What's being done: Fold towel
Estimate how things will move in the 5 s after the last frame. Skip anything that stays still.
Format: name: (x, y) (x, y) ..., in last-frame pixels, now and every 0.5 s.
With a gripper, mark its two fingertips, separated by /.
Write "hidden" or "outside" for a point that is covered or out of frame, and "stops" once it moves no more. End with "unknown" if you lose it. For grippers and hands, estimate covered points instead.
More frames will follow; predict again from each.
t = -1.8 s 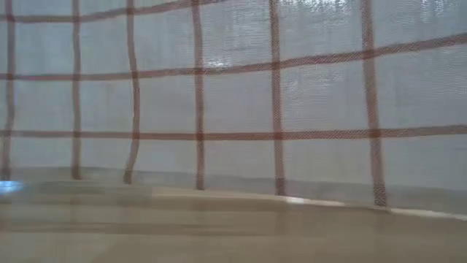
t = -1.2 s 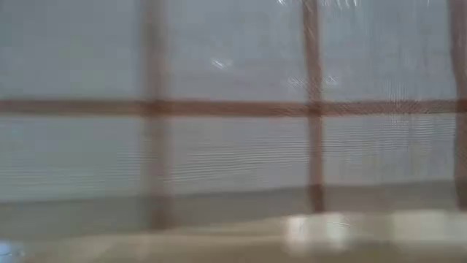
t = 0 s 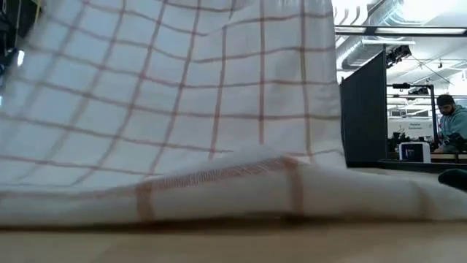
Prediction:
white towel with orange checks: (186, 121) (182, 106) (179, 96) (197, 110) (215, 123) (223, 136) (213, 147) (206, 152) (206, 156) (212, 154) (223, 141)
right gripper: outside outside outside outside outside outside outside (308, 7)/(312, 7) (339, 29)/(346, 30) outside outside

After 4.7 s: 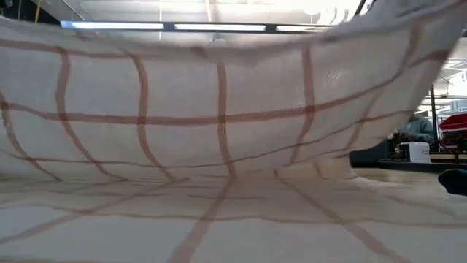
white towel with orange checks: (215, 150) (227, 135) (232, 142) (230, 195) (230, 206) (228, 208) (225, 208) (223, 205) stops
left gripper: outside outside outside outside outside (15, 174)/(22, 172) (42, 146)/(39, 143) (89, 100)/(67, 94) (111, 92)/(87, 89) (123, 100)/(106, 99) (136, 103)/(120, 103)
right gripper: outside outside outside outside (401, 172)/(396, 168) (377, 174)/(371, 171) (349, 146)/(356, 142) (330, 96)/(357, 92) (329, 99)/(357, 90) (342, 130)/(354, 109) (334, 147)/(348, 127)

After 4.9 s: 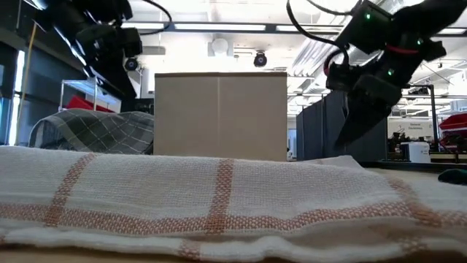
white towel with orange checks: (223, 205) (223, 205) (223, 205) (235, 198) (240, 196) (238, 194) (243, 166) (239, 148) (234, 154) (229, 153) (235, 166)
left gripper: (135, 99)/(119, 101) (142, 115)/(125, 113) (135, 122)/(128, 118) (123, 144)/(121, 141) (129, 159)/(132, 158) (121, 162)/(126, 161) (122, 133)/(126, 132) (91, 105)/(95, 103) (67, 114)/(72, 111) (31, 111)/(37, 109) (5, 142)/(7, 138)
right gripper: (336, 148)/(349, 126) (328, 147)/(345, 129) (334, 169)/(341, 165) (357, 170)/(362, 168) (373, 173)/(378, 170) (372, 173)/(377, 170) (346, 123)/(351, 119) (362, 95)/(367, 91) (362, 113)/(366, 108) (388, 120)/(391, 113) (450, 149)/(453, 143)

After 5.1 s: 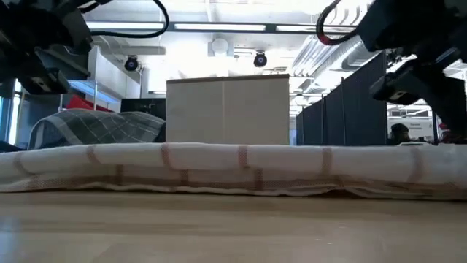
white towel with orange checks: (237, 169) (237, 169) (222, 168) (207, 167) (204, 167) (204, 167) (223, 168) (206, 161) (189, 154) (171, 148) (171, 153)
left gripper: (0, 150)/(1, 146) (48, 111)/(33, 101) (69, 119)/(55, 109) (90, 126)/(77, 117) (67, 141)/(62, 135) (32, 158)/(37, 156) (42, 162)/(48, 161) (54, 164)/(60, 162) (67, 165)/(72, 164) (79, 167)/(85, 165) (110, 147)/(108, 143)
right gripper: (463, 156)/(466, 150) (384, 121)/(366, 104) (367, 126)/(359, 111) (349, 131)/(352, 119) (349, 147)/(357, 139) (353, 164)/(365, 163) (357, 157)/(362, 156) (313, 144)/(292, 130) (268, 130)/(222, 104) (224, 117)/(152, 79) (231, 109)/(211, 83)

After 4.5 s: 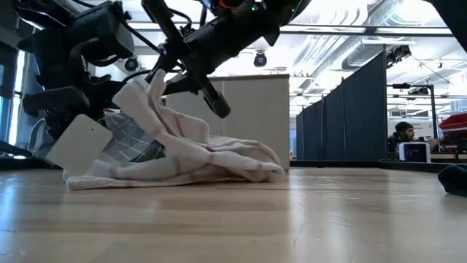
white towel with orange checks: (171, 148) (171, 153) (171, 158) (175, 159) (184, 161) (186, 164) (194, 167) (203, 169) (244, 179) stops
left gripper: (79, 167)/(85, 165) (110, 147)/(108, 143) (141, 127)/(132, 121) (127, 150)/(131, 147) (175, 87)/(136, 99) (186, 144)/(139, 144) (166, 110)/(121, 114) (146, 75)/(104, 83) (100, 104)/(107, 83) (116, 107)/(118, 79) (128, 104)/(123, 83)
right gripper: (224, 117)/(152, 79) (231, 109)/(211, 83) (239, 101)/(271, 86) (263, 167)/(276, 162) (250, 118)/(285, 117) (240, 156)/(264, 150) (240, 153)/(273, 146) (239, 150)/(282, 141) (297, 170)/(318, 162) (293, 117)/(344, 95) (304, 157)/(345, 131)

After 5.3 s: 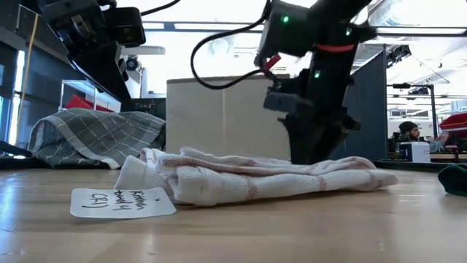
white towel with orange checks: (248, 178) (233, 181) (328, 178) (423, 175) (446, 174) (452, 175) (457, 175) stops
left gripper: (130, 103)/(124, 85) (128, 104)/(123, 85) (135, 107)/(129, 95) (141, 111)/(135, 104) (146, 108)/(132, 103) (151, 104)/(127, 98) (155, 100)/(123, 94) (191, 40)/(150, 61) (174, 33)/(129, 35) (137, 75)/(124, 76) (123, 115)/(117, 113)
right gripper: (299, 172)/(316, 163) (298, 172)/(306, 168) outside outside outside outside outside (333, 39)/(384, 34) (328, 34)/(369, 32) (325, 40)/(364, 36) (326, 48)/(368, 40)

